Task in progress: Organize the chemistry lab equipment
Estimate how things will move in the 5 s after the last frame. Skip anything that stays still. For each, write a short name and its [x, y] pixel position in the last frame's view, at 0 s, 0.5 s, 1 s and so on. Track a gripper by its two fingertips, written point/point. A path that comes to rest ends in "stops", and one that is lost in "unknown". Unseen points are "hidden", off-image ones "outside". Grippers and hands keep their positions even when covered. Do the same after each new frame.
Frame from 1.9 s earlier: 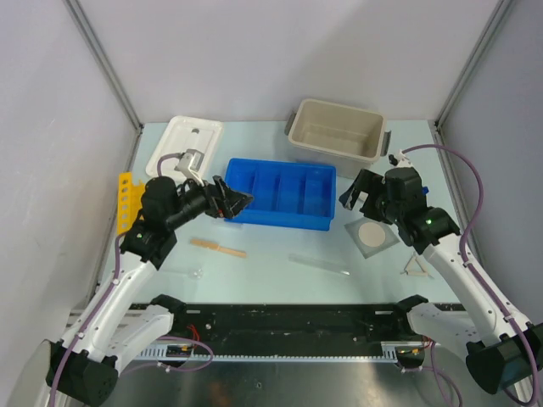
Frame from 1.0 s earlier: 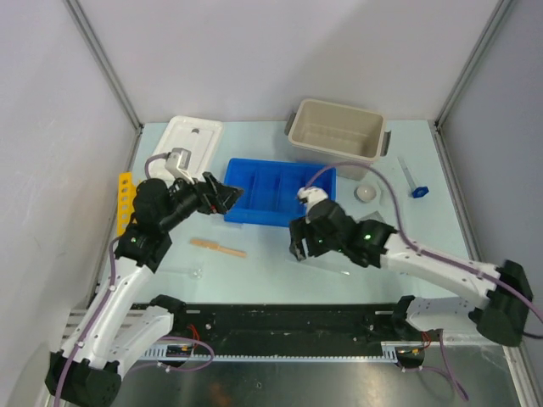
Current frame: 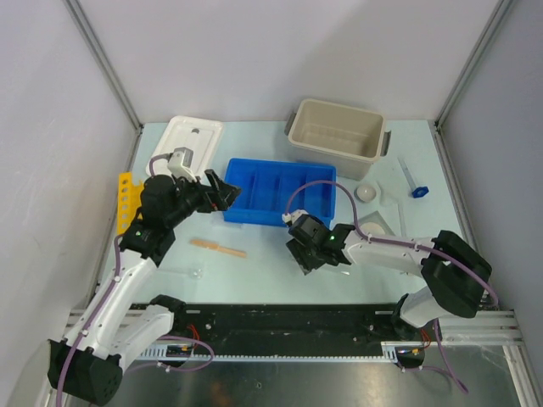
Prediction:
clear glass test tube: [319, 265] [319, 265] [317, 267] [316, 269] [308, 268] [295, 263] [284, 260] [280, 257] [276, 248] hidden hidden
robot's left gripper: [216, 188]/[239, 188] [216, 189]/[238, 188] [224, 199]/[243, 198] [234, 213]/[251, 213] [247, 227]/[261, 225] [260, 231]/[272, 231] [265, 235]/[272, 235] [268, 236]/[270, 236] [263, 221]/[265, 221] [209, 154]/[213, 153] [151, 143]/[156, 141]
robot's right gripper: [304, 266]/[317, 257] [312, 271]/[321, 264] [312, 270]/[317, 266] [309, 270]/[314, 267] [293, 261]/[297, 258] [281, 251]/[286, 248] [276, 255]/[280, 251] [274, 257]/[278, 254] [268, 259]/[291, 242] [286, 258]/[308, 239] [289, 265]/[310, 244]

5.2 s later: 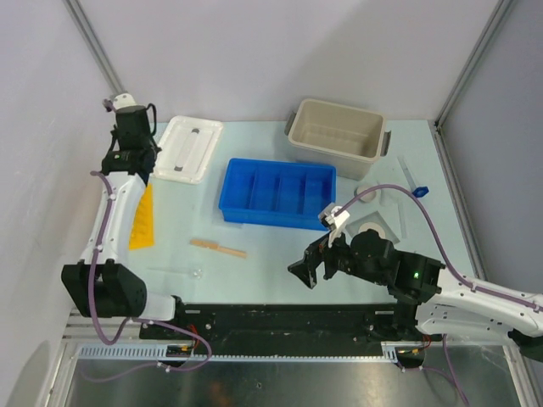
robot's left gripper: [136, 148]/[141, 146] [113, 149]/[117, 147] [116, 154]/[120, 152] [120, 157]/[124, 155] [122, 160]/[126, 158] [129, 168]/[133, 166] [127, 157]/[131, 155] [114, 145]/[118, 142] [115, 150]/[119, 147] [117, 153]/[121, 151] [122, 158]/[126, 156]
robot's right gripper: [289, 267]/[309, 246] [292, 264]/[313, 244] [296, 261]/[316, 241] [297, 259]/[317, 239] stops

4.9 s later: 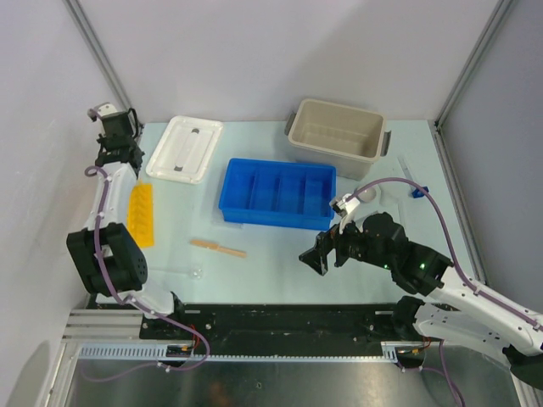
clear glass test tube: [402, 220] [402, 220] [402, 220] [402, 220] [402, 220] [402, 220] [402, 220] [402, 220] [401, 218] [391, 210] [349, 196]
robot's left gripper: [121, 157]/[125, 155] [126, 166]/[131, 163] [122, 170]/[138, 162] [137, 151]/[163, 138] [241, 185]/[264, 190] [234, 201]/[257, 206] stops
robot's right gripper: [300, 256]/[319, 238] [300, 255]/[320, 237] [301, 255]/[321, 237] [302, 238]/[326, 229] [387, 190]/[407, 199] [411, 210]/[424, 218] [402, 216]/[414, 223] [399, 226]/[409, 231] [402, 228]/[406, 230] [400, 222]/[404, 223] [367, 203]/[371, 204]

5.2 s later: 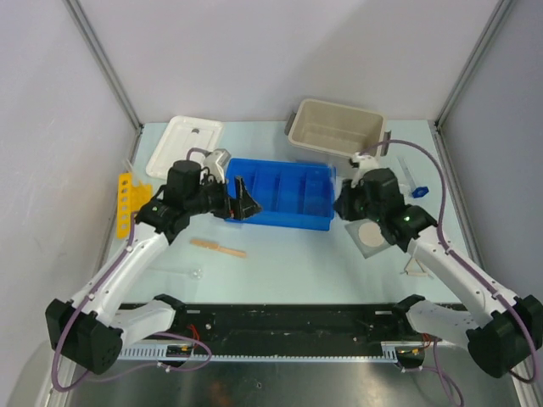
clear glass test tube: [334, 192] [279, 213] [275, 218] [270, 216] [250, 200] hidden hidden hidden hidden hidden hidden
robot's left gripper: [240, 204]/[261, 207] [258, 196]/[274, 197] [265, 199]/[272, 199] [267, 200]/[269, 200] [246, 183]/[248, 183] [166, 146]/[169, 145] [117, 159]/[120, 157] [112, 165]/[115, 164] [115, 168]/[118, 166] [118, 168]/[120, 166] [123, 173]/[125, 172]
robot's right gripper: [334, 206]/[338, 205] [283, 232]/[286, 230] [279, 234]/[282, 232] [275, 237]/[280, 233] [272, 236]/[296, 222] [301, 222]/[326, 207] [313, 219]/[336, 205] [312, 220]/[334, 205] [314, 218]/[336, 203] stops

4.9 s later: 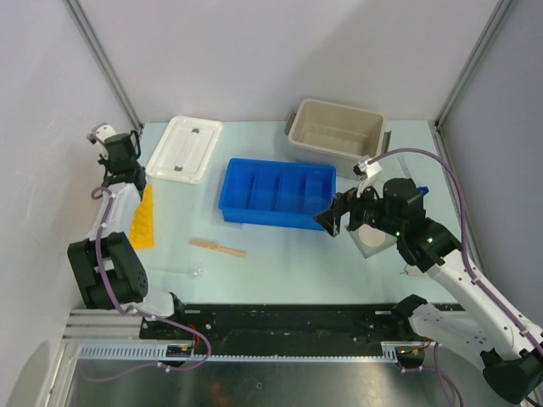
robot's left gripper: [121, 171]/[124, 170] [124, 176]/[127, 174] [128, 170]/[131, 168] [119, 159]/[122, 157] [116, 159]/[118, 158] [121, 166]/[124, 165] [124, 172]/[128, 170] [123, 177]/[133, 172] [110, 165]/[136, 149] [195, 163]/[220, 158] [216, 196]/[240, 196]
robot's right gripper: [315, 216]/[337, 203] [316, 215]/[338, 202] [316, 215]/[338, 202] [316, 216]/[338, 203] [316, 216]/[338, 203] [316, 218]/[337, 205] [317, 217]/[338, 204] [318, 217]/[339, 204] [320, 214]/[341, 203] [353, 187]/[376, 194] [413, 186]/[423, 193]

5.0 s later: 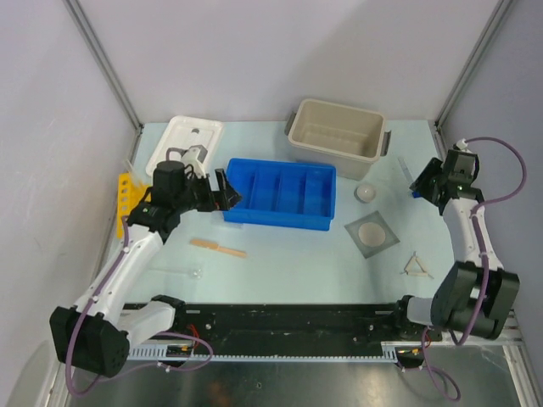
clear funnel: [398, 183] [398, 183] [399, 181] [403, 174] [371, 166] [324, 170] [321, 178] [317, 190] [315, 197] hidden [316, 202]
robot's right gripper: [413, 185]/[424, 193] [407, 184]/[416, 189] [402, 183]/[407, 186] [409, 170]/[409, 170] [381, 158]/[381, 158] [323, 167]/[323, 167] [323, 178]/[323, 178] [316, 190]/[317, 190] [310, 197]/[319, 196] [305, 204]/[318, 202] [328, 188]/[342, 188]

